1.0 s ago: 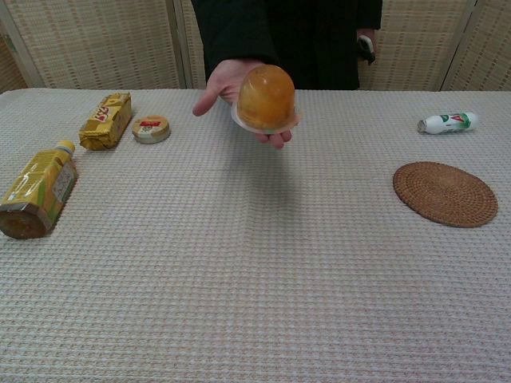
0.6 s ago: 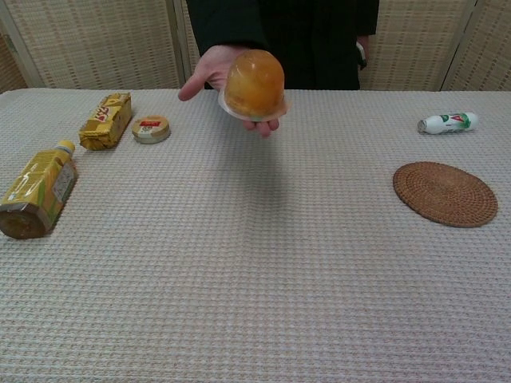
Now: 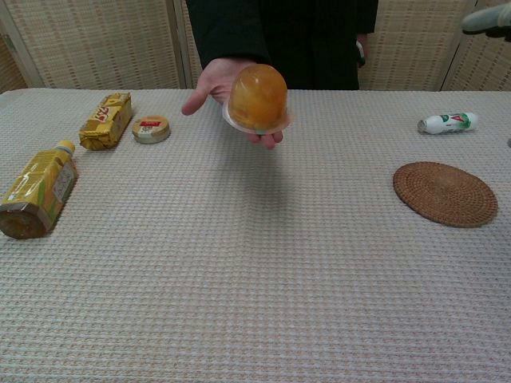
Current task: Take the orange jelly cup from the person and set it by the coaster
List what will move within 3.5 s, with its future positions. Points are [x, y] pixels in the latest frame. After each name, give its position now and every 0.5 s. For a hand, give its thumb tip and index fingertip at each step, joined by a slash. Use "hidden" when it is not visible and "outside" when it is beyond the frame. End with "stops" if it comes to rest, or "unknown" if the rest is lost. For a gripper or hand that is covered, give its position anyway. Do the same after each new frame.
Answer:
orange jelly cup: [258, 100] [261, 101] [260, 101] [273, 86] [308, 85] [361, 132] [350, 167] [345, 174]
outstretched human hand (left): [185, 112]/[254, 141] [188, 113]/[259, 142] [188, 114]/[257, 142] [187, 115]/[261, 139] [184, 111]/[257, 140] [178, 110]/[247, 140] [176, 109]/[243, 141] [172, 99]/[238, 132]
robot hand (right): [509, 143]/[464, 26] [313, 113]/[263, 22] [263, 132]/[223, 65] [270, 99]/[245, 71] [305, 97]/[281, 69] [358, 143]/[336, 119] [362, 168]/[331, 125] [444, 131]/[408, 73]

